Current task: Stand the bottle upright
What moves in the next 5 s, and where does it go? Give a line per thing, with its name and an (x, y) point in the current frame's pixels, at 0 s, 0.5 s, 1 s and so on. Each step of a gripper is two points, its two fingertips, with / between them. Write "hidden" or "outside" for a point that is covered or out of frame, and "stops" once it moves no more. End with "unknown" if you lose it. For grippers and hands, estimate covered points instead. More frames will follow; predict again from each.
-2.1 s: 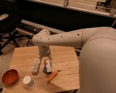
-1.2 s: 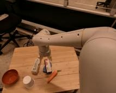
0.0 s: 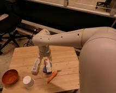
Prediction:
small white bottle: (36, 65) (36, 65) (36, 65) (36, 65) (36, 65) (36, 65) (36, 65) (36, 65) (36, 65) (37, 64) (38, 60)
robot's right gripper: (40, 60)/(52, 59) (40, 59)/(51, 57) (40, 52)/(51, 51) (39, 52)/(49, 51) (36, 53)/(46, 53) (36, 54)/(45, 55) (37, 56)/(45, 56) (35, 57)/(44, 56) (37, 57)/(43, 57) (39, 56)/(40, 56) (38, 51)/(40, 51)

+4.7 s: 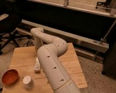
small white bottle: (38, 63) (38, 58) (38, 57) (37, 59) (37, 59) (37, 59) (37, 59) (37, 59) (37, 58) (38, 57) (38, 56)
robot's right gripper: (39, 54)/(40, 54) (37, 49)/(39, 49) (36, 49)/(38, 49) (35, 52)/(37, 51) (34, 53)/(37, 52) (34, 53)/(37, 52) (34, 53)/(37, 52) (34, 53)/(37, 52) (32, 53)/(37, 51) (34, 50)/(39, 48) (33, 50)/(39, 49)

